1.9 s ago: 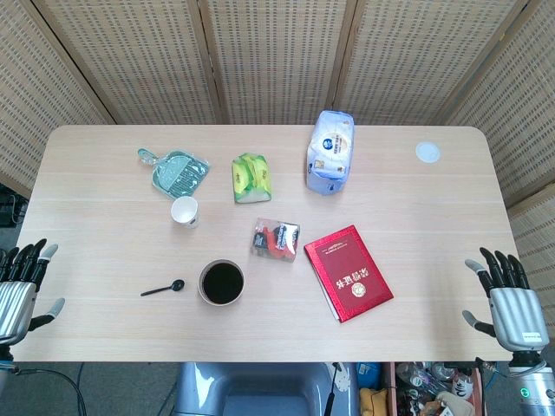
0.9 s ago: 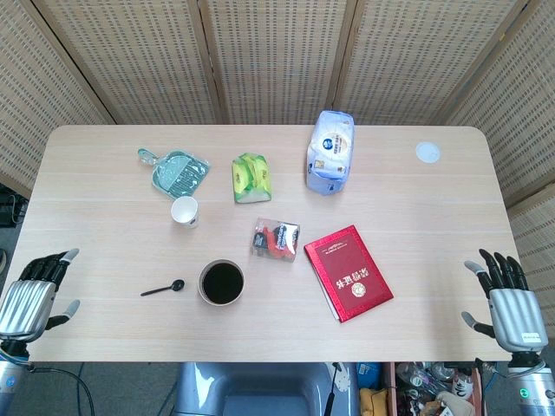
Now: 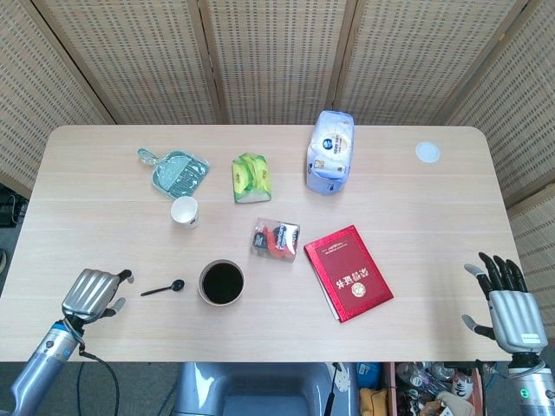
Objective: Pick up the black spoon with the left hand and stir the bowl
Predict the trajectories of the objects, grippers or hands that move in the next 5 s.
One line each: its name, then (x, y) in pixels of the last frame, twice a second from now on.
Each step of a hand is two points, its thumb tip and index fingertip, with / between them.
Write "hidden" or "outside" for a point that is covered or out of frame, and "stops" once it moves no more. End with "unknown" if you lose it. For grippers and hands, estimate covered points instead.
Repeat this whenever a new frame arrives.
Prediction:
left robot hand: (124, 298)/(132, 281) (140, 293)/(147, 280) (147, 292)/(153, 283) (149, 296)/(154, 286) (147, 296)/(151, 287) (147, 296)/(151, 288) (149, 295)/(153, 288) (150, 294)/(152, 287) (150, 294)/(151, 287) (148, 294)/(149, 287) (139, 286)/(141, 278)
right robot hand: (462, 315)/(465, 265) (462, 318)/(465, 268) (465, 320)/(467, 270) (466, 321)/(469, 271) (468, 323)/(471, 272) (470, 324)/(473, 274) (472, 325)/(476, 275) (473, 327)/(478, 277) stops

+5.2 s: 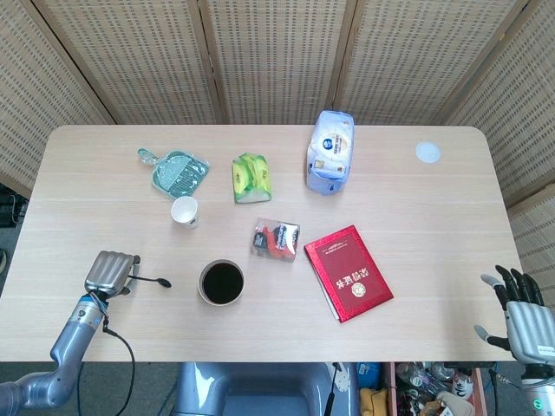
black spoon: (153, 280) (165, 262) (177, 256) hidden hidden hidden hidden hidden hidden hidden (226, 283)
left robot hand: (134, 281)/(136, 272) (146, 259)/(151, 251) (180, 255)/(186, 248) (209, 268)/(214, 263) (223, 276)/(228, 272) (227, 274)/(232, 269) (227, 274)/(232, 269) (234, 275)/(239, 270) (223, 280)/(228, 275) (232, 277)/(238, 272) (225, 276)/(230, 271)

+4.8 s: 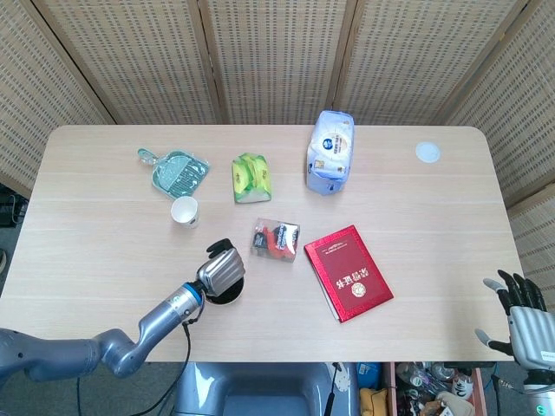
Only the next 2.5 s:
black spoon: (226, 283) hidden (224, 283) (224, 284) (223, 280) (214, 270)
left robot hand: (225, 273)/(230, 268) (225, 281)/(230, 276) (221, 276)/(226, 271) (220, 276)/(225, 271) (217, 275)/(222, 270) (202, 264)/(207, 257)

